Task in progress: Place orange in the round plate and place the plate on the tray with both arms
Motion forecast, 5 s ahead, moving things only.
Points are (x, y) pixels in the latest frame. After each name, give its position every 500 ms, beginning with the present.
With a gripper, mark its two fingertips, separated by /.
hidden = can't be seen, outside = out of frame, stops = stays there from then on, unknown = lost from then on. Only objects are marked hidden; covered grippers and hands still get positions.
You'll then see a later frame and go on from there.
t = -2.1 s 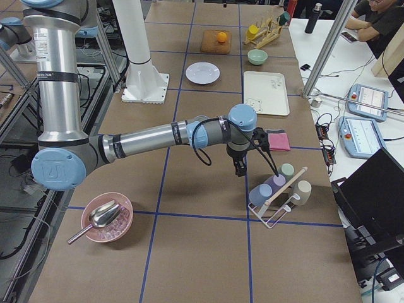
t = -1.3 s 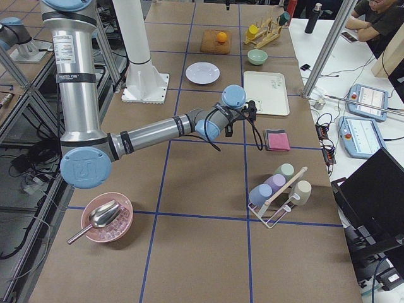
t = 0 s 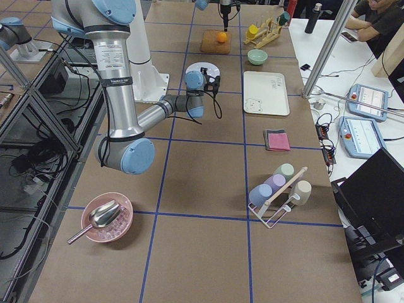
orange: (222, 37) (222, 37) (222, 37) (222, 37) (222, 37) (222, 37) (222, 37) (223, 36) (224, 37) (217, 50) (209, 62)
robot's left gripper: (225, 27)/(226, 33) (225, 33)/(226, 40) (225, 34)/(225, 41) (224, 34)/(225, 40) (223, 33)/(224, 39) (223, 33)/(223, 39) (223, 34)/(223, 40) (223, 35)/(224, 40) (225, 37)/(227, 41) (220, 51)/(222, 55) (210, 61)/(212, 66)
robot's right gripper: (205, 75)/(202, 91) (201, 74)/(199, 89) (201, 74)/(198, 89) (199, 74)/(196, 90) (197, 74)/(195, 90) (197, 74)/(194, 90) (197, 74)/(194, 90) (196, 74)/(194, 89) (195, 68)/(193, 83) (199, 72)/(198, 86) (204, 73)/(202, 87)

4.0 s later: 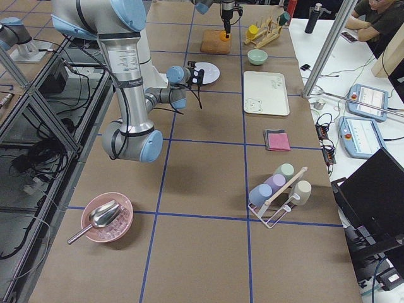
orange: (225, 36) (217, 49) (209, 62) (208, 67) (208, 69) (208, 68) (208, 66) (208, 64) (232, 63) (257, 63) (262, 70)
white round plate: (203, 73) (203, 73) (203, 73) (203, 73) (203, 73) (203, 71) (203, 69) (204, 66) (228, 64) (253, 63) (258, 70)
robot's left gripper: (226, 36)/(227, 40) (220, 50)/(222, 54) (211, 60)/(212, 65) (208, 61)/(210, 67) (208, 56)/(209, 62) (209, 53)/(211, 59) (211, 49)/(213, 55) (216, 42)/(218, 47) (226, 26)/(225, 32) (232, 21)/(229, 27) (232, 20)/(230, 27)
robot's right gripper: (195, 68)/(193, 83) (199, 72)/(197, 86) (203, 73)/(202, 87) (207, 72)/(205, 86) (209, 72)/(207, 86) (208, 72)/(206, 84) (207, 71)/(206, 75) (207, 68)/(207, 69) (223, 62)/(223, 63) (249, 68)/(249, 68) (259, 79)/(259, 79)

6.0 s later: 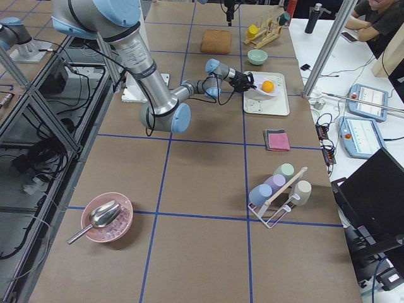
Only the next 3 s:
robot's left gripper: (232, 20)/(230, 27) (232, 20)/(230, 26) (232, 19)/(229, 26) (232, 14)/(228, 21) (232, 7)/(228, 14) (229, 5)/(225, 12) (228, 4)/(224, 11)
robot's right gripper: (255, 88)/(255, 89) (254, 85)/(250, 92) (249, 87)/(245, 99) (256, 95)/(256, 109) (246, 127)/(250, 143) (229, 166)/(234, 184) (218, 174)/(221, 194)

